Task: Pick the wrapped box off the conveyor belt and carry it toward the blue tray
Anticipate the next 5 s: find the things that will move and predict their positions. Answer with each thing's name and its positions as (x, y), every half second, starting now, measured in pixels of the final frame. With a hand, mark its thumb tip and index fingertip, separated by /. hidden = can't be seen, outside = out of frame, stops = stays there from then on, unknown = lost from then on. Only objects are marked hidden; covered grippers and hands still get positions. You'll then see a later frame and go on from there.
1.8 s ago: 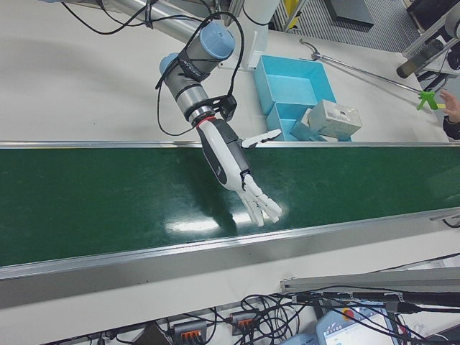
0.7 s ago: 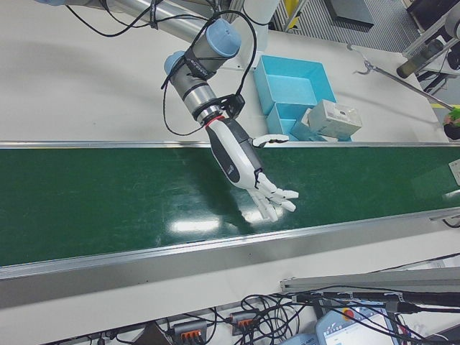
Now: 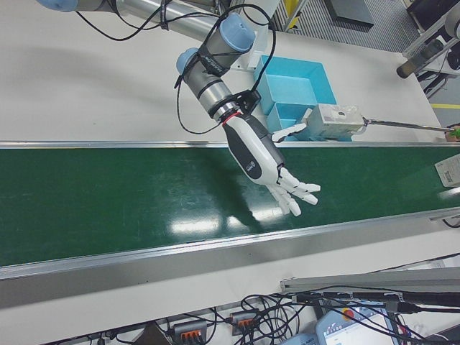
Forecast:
large wrapped white box: (453, 170) (448, 169) (443, 168) (438, 167) (431, 167) (424, 167) (415, 168) (405, 168) (393, 168) (379, 169) (365, 170)
white carton with teal print: (336, 121) (322, 103) (309, 85) (298, 72) (298, 72) (298, 72) (298, 72) (298, 71) (298, 70) (294, 69) (290, 68)
small white carton: (312, 128) (314, 128) (316, 128) (316, 128) (312, 130) (309, 131) (304, 121) (297, 98) (291, 79) (290, 81) (288, 83)
reacher tool with green handle: (405, 126) (403, 124) (402, 122) (401, 120) (398, 119) (396, 118) (392, 110) (385, 93) (380, 79) (381, 82) (383, 85)
five-fingered robot hand: (305, 125)/(320, 188) (306, 123)/(321, 191) (307, 122)/(322, 194) (307, 122)/(324, 196) (309, 127)/(325, 195) (310, 132)/(326, 194) (310, 135)/(326, 195) (308, 137)/(322, 197) (306, 138)/(320, 200) stops
human hand: (453, 131)/(457, 127) outside outside outside outside outside outside outside (445, 103)/(438, 107) (445, 102)/(443, 99) (446, 101)/(448, 92)

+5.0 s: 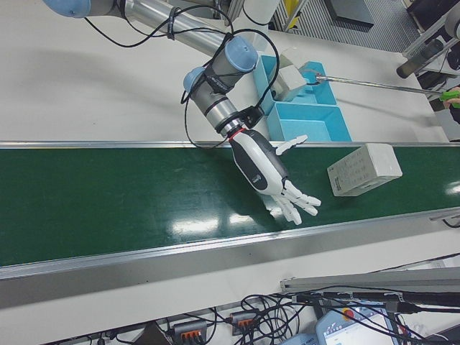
large wrapped white box: (364, 170) (350, 170) (336, 171) (323, 171) (314, 169) (315, 163) (329, 152) (345, 137) (373, 99) (380, 93) (385, 89)
reacher tool with green handle: (383, 86) (386, 89) (389, 92) (388, 91) (383, 84) (380, 77) (382, 71) (382, 66) (366, 76) stops
five-fingered robot hand: (307, 137)/(321, 203) (306, 137)/(320, 202) (306, 138)/(319, 202) (304, 139)/(317, 203) (301, 141)/(315, 205) (309, 138)/(320, 199) (329, 128)/(334, 184) (350, 115)/(350, 167) (384, 81)/(383, 128) (383, 72)/(394, 122) (379, 65)/(402, 120)
human hand: (446, 101)/(448, 91) (450, 99)/(452, 90) (455, 97)/(456, 89) (455, 96)/(453, 92) (448, 98)/(444, 99) (442, 99)/(437, 103) (439, 100)/(433, 105) (436, 102)/(430, 105) (436, 106)/(434, 102) (428, 104)/(427, 97) (420, 102)/(420, 93)

